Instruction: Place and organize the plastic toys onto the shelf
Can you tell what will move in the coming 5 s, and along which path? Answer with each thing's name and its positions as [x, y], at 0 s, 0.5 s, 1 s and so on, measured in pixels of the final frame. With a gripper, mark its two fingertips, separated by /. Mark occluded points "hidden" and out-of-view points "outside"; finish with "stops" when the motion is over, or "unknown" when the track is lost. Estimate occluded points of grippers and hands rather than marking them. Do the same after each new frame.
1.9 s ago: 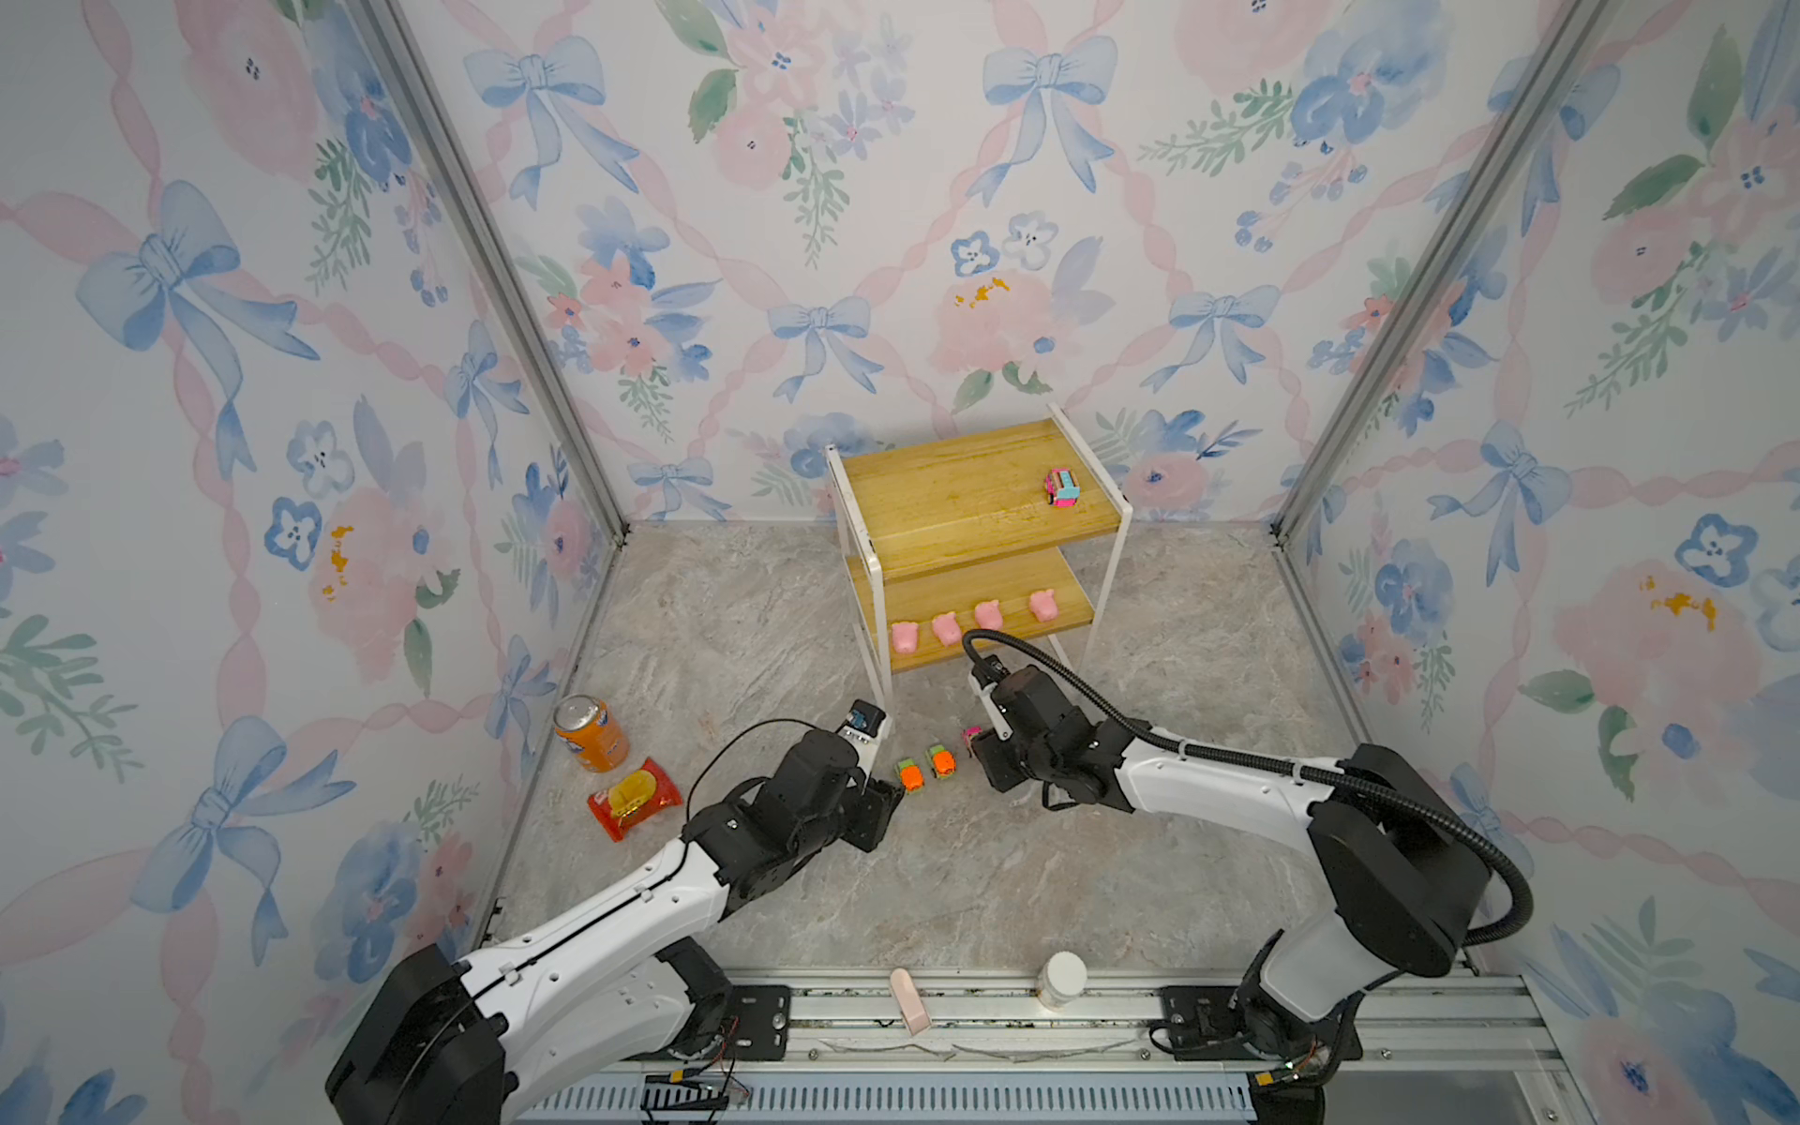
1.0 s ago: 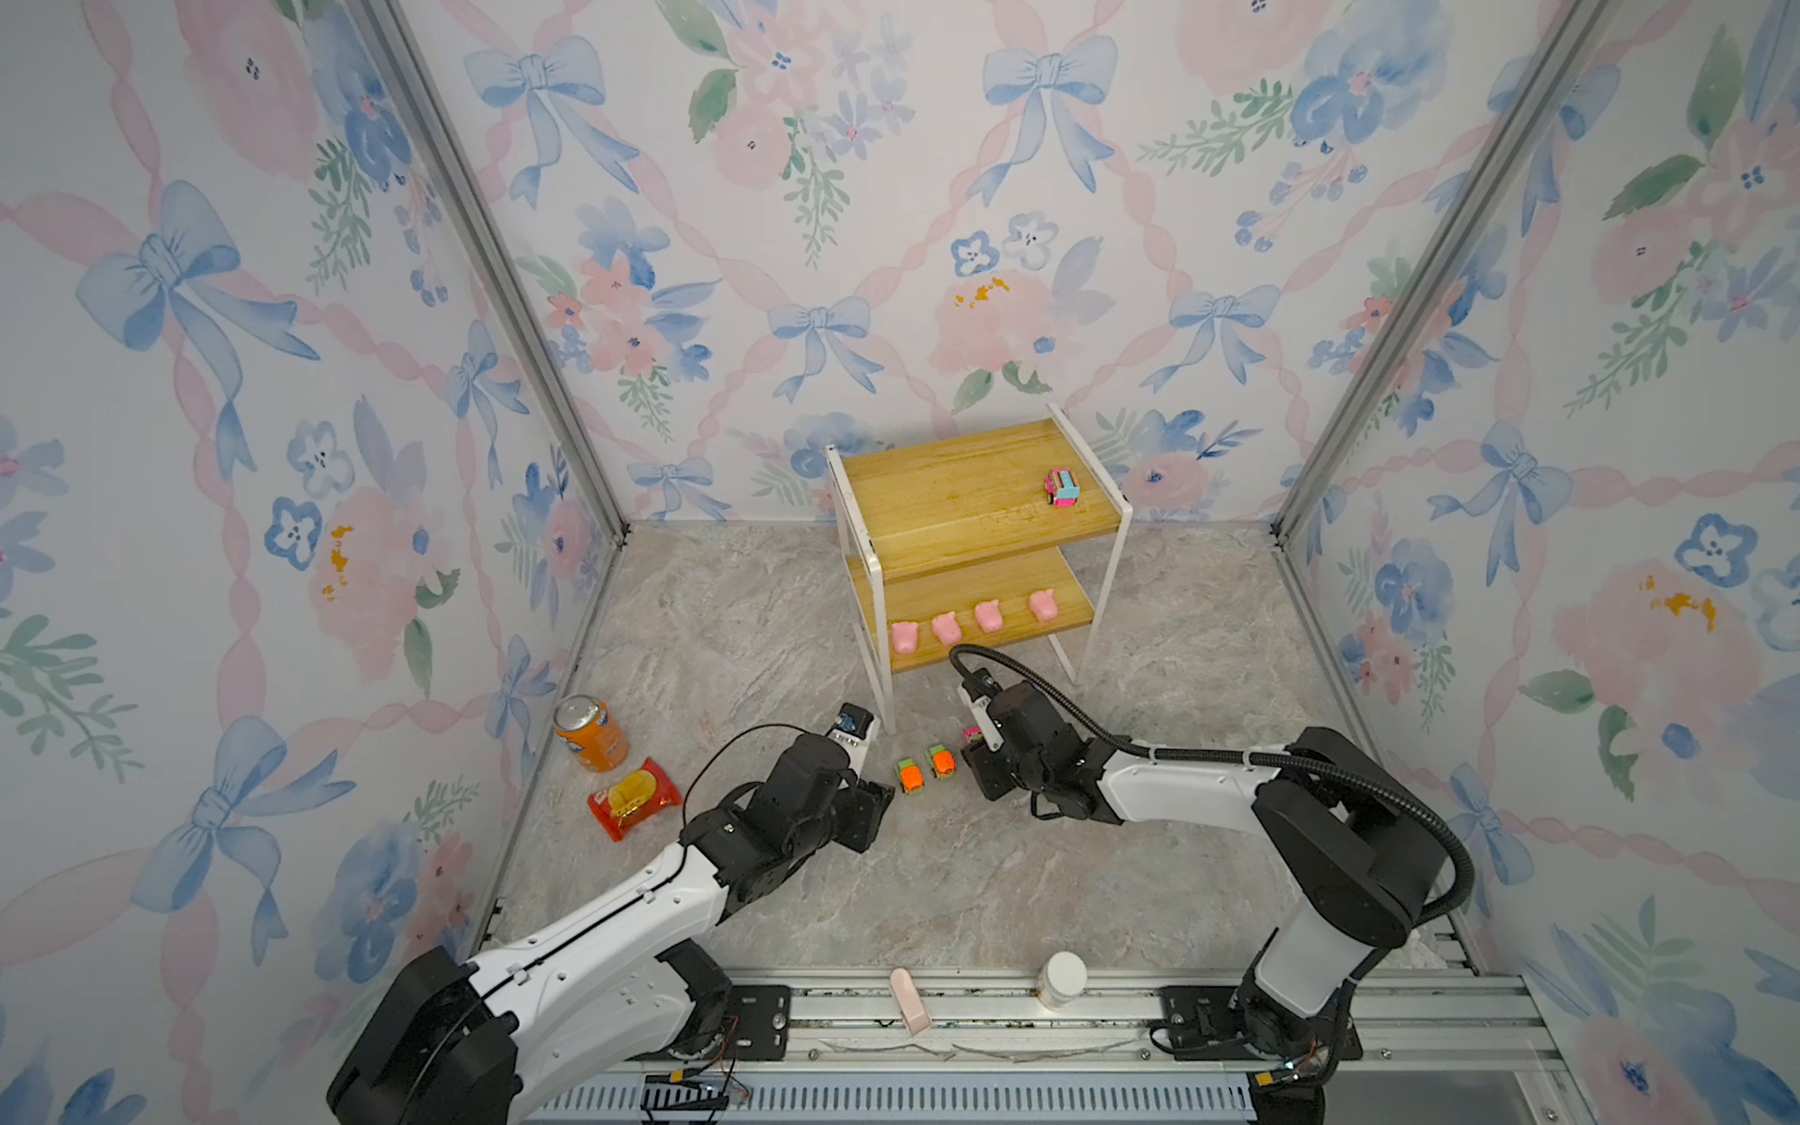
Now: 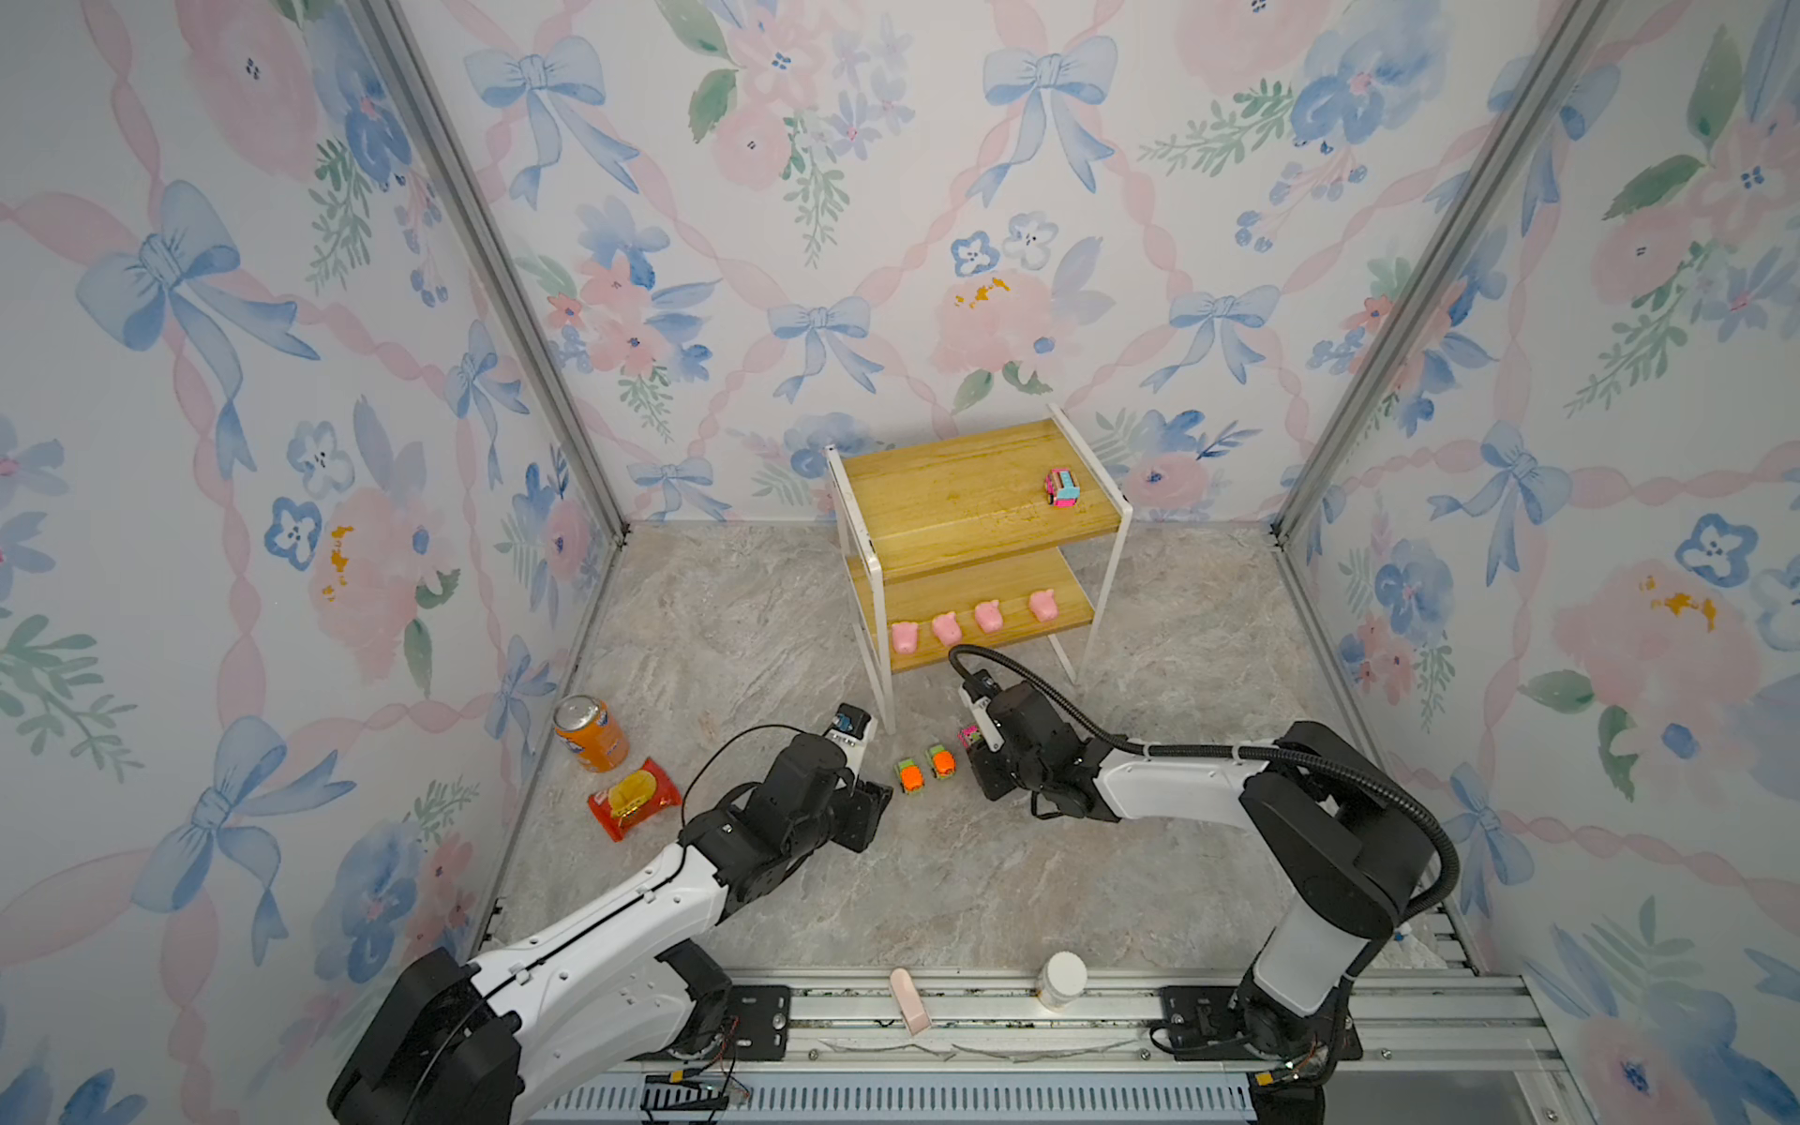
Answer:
pink and green toy truck: [973, 740] [990, 717] [1035, 571] [1060, 470] [1034, 474] [1029, 479] [1026, 485] stops
robot's right gripper: [971, 752]/[985, 744] [987, 736]/[1001, 726] [1035, 591]/[1054, 582] [1057, 484]/[1079, 480] [1017, 486]/[1037, 482] [1026, 493]/[1046, 489] [1023, 499]/[1042, 495] [1013, 502]/[1032, 498] [1008, 505]/[1026, 499] stops

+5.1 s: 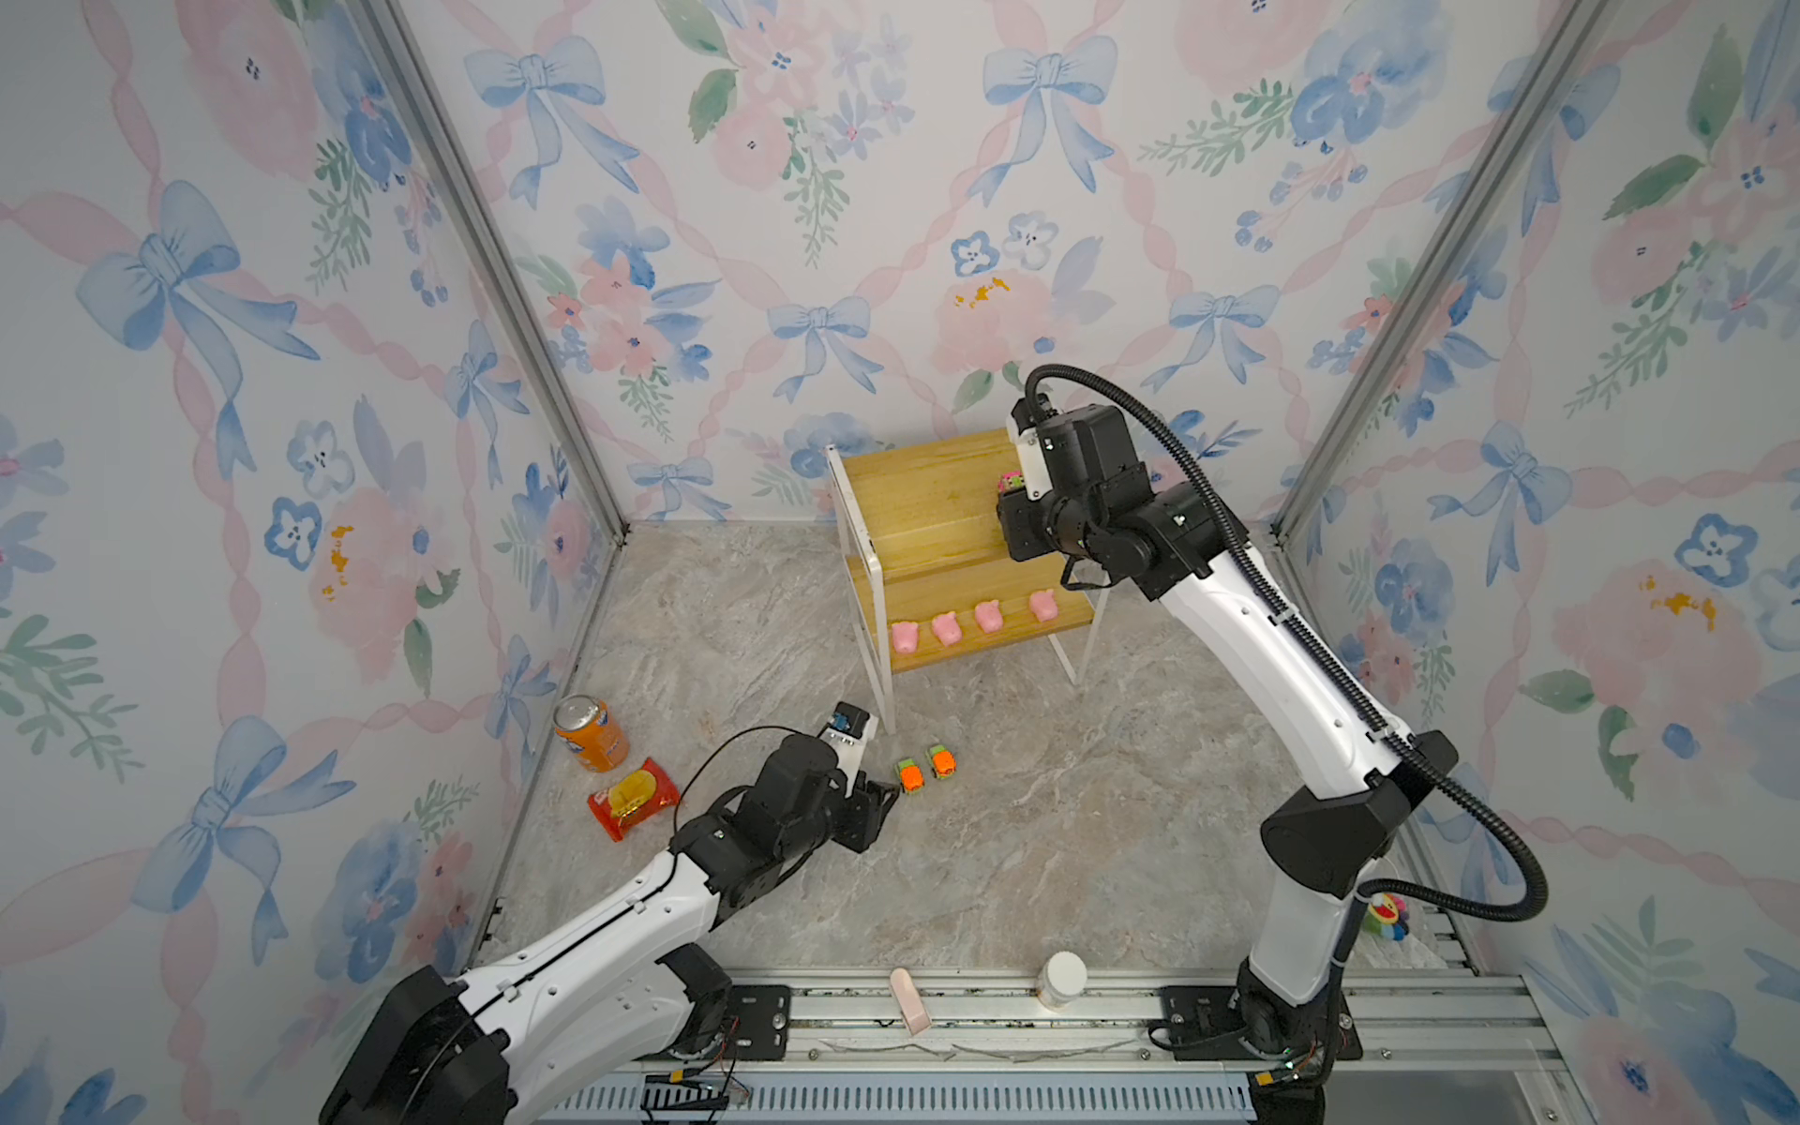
orange and green toy truck: [942, 759] [942, 759] [942, 759] hidden hidden hidden hidden [948, 616] [971, 548] hidden hidden
robot's right gripper: [998, 510]/[1032, 499] [1034, 604]/[1081, 581] [978, 799]/[1013, 774] [933, 778]/[965, 757] [931, 776]/[959, 760] [928, 766]/[953, 752] [932, 765]/[946, 757] [921, 693]/[936, 683] [983, 543]/[1003, 535] [951, 499]/[971, 493] [964, 501]/[983, 496]

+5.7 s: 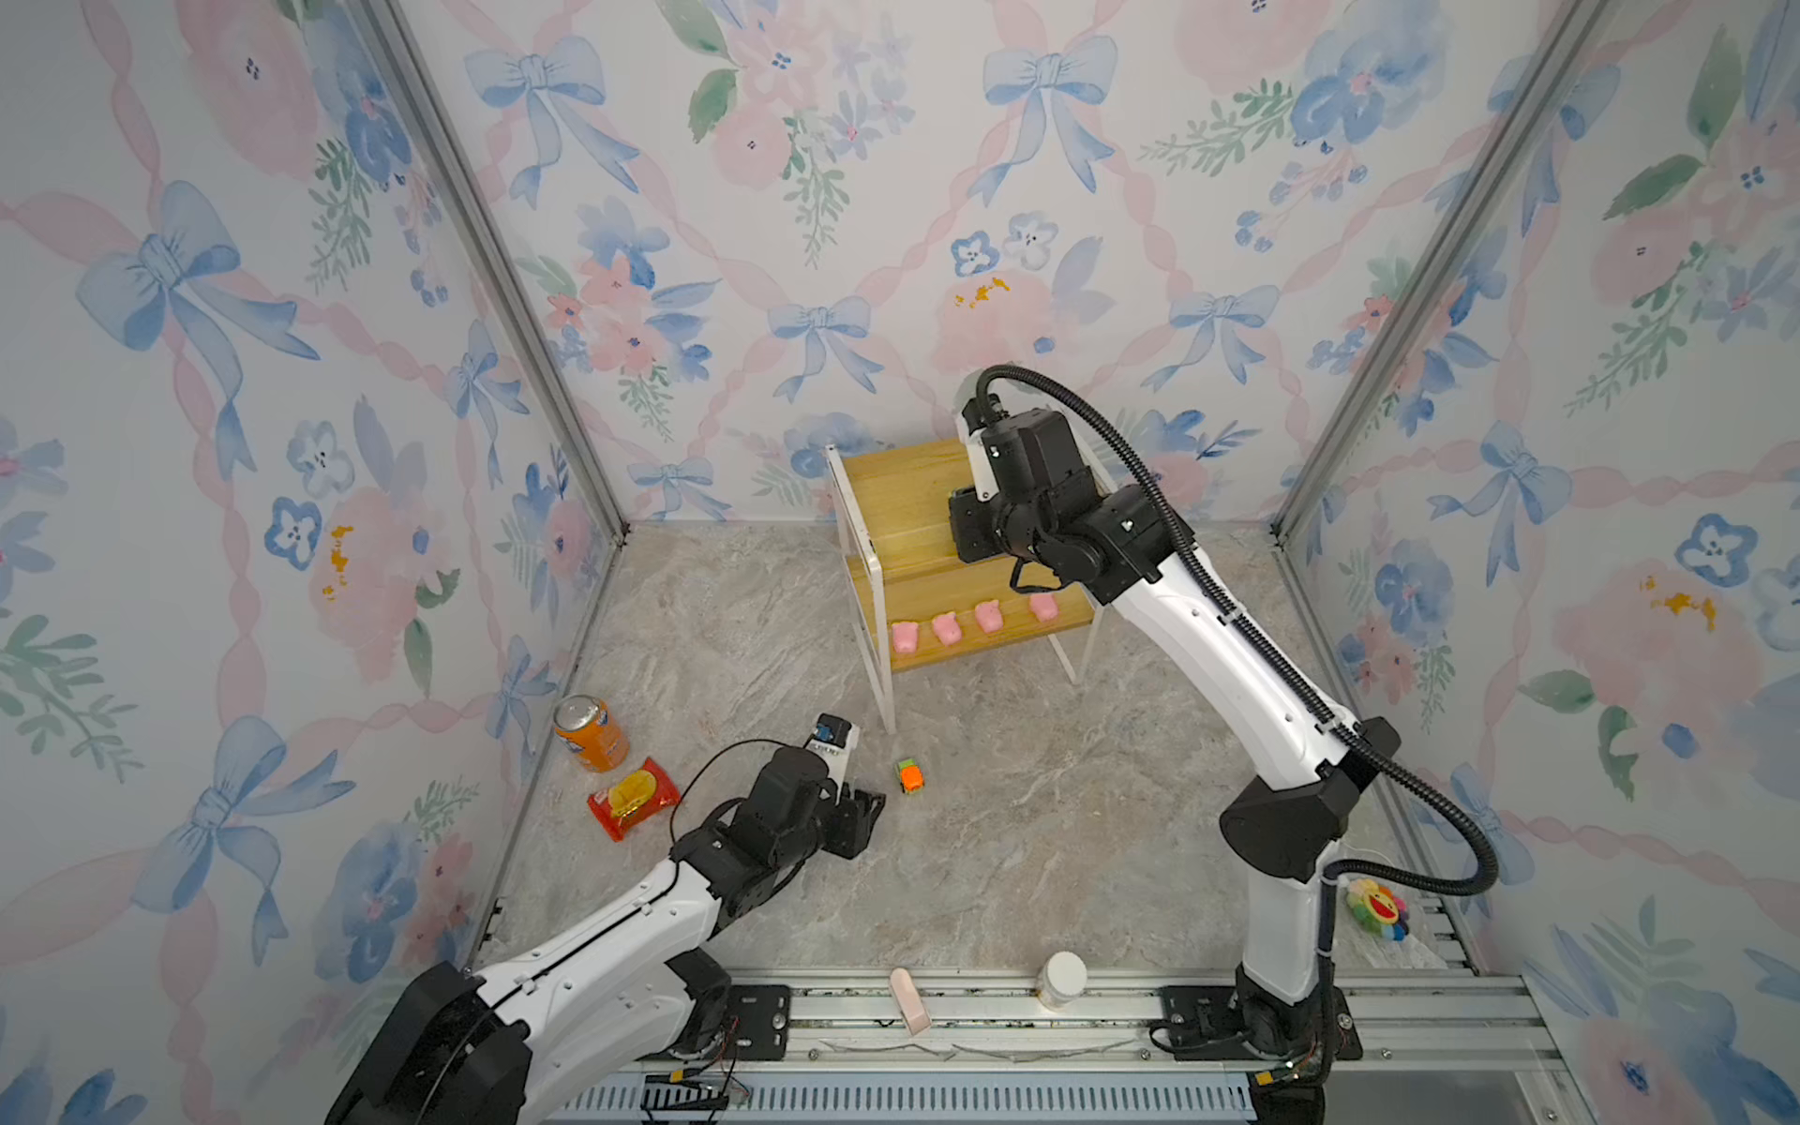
orange and green toy truck: [908, 773] [908, 773] [908, 773] [908, 773] [908, 773] hidden hidden hidden [907, 768] [919, 720] [934, 582]
robot's right gripper: [958, 506]/[977, 500] [945, 512]/[983, 502] [987, 522]/[1032, 504] [975, 754]/[1012, 732] [901, 795]/[936, 774] [890, 792]/[919, 776] [890, 785]/[915, 772] [895, 778]/[911, 771] [904, 788]/[919, 781] [908, 743]/[924, 733] [951, 583]/[970, 573]

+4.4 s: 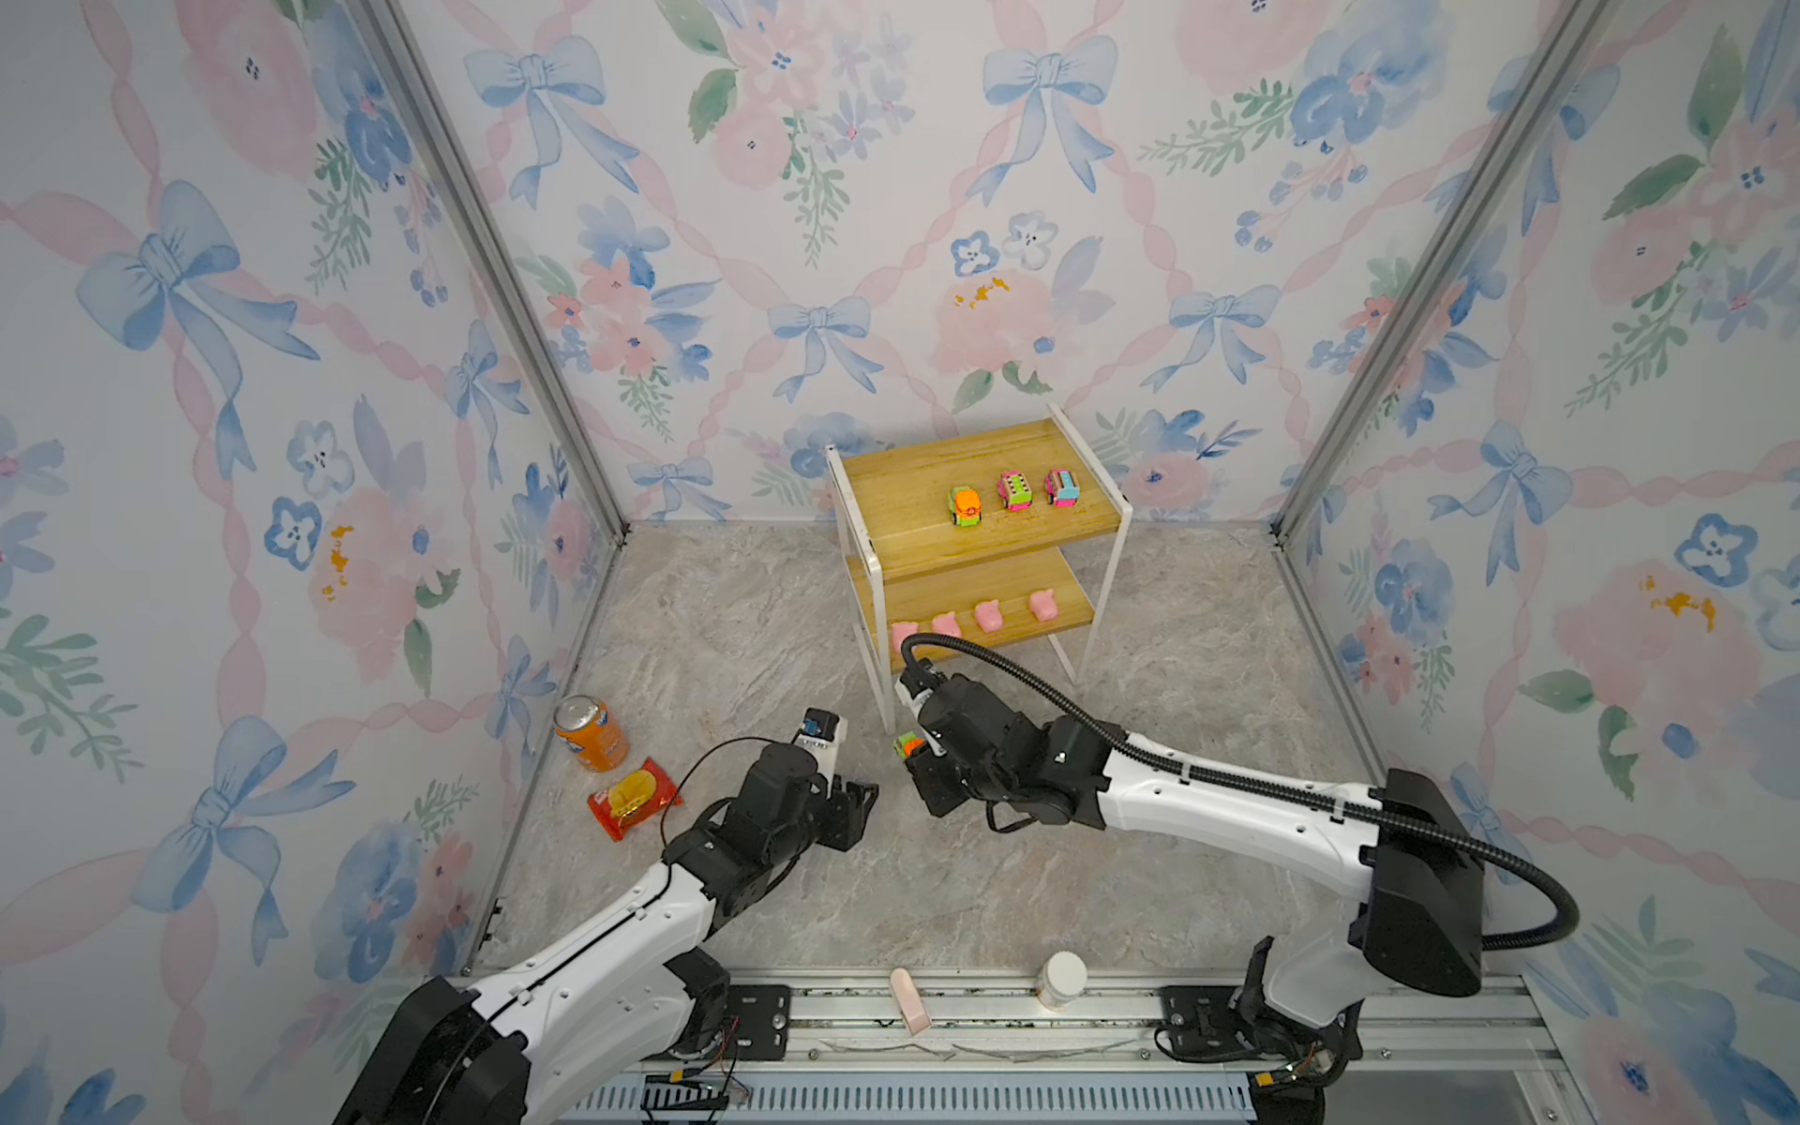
orange and green toy truck: [914, 748] [937, 607] [925, 481] [908, 503] stops
robot's left gripper: [841, 781]/[876, 790] [843, 782]/[878, 792] [845, 784]/[880, 793] [846, 783]/[880, 793] [844, 783]/[879, 792] [844, 782]/[878, 791] [843, 782]/[878, 791] [833, 759]/[870, 768] [778, 689]/[850, 699] [726, 670]/[797, 678] [707, 684]/[775, 687]
robot's right gripper: [908, 765]/[924, 755] [938, 626]/[956, 615] [921, 499]/[942, 492] [904, 517]/[923, 510] [900, 526]/[919, 518] [898, 525]/[924, 515] [904, 544]/[945, 526] [1206, 632]/[1264, 623] [1186, 717]/[1233, 718] [1159, 687]/[1201, 686] [1156, 681]/[1207, 680]

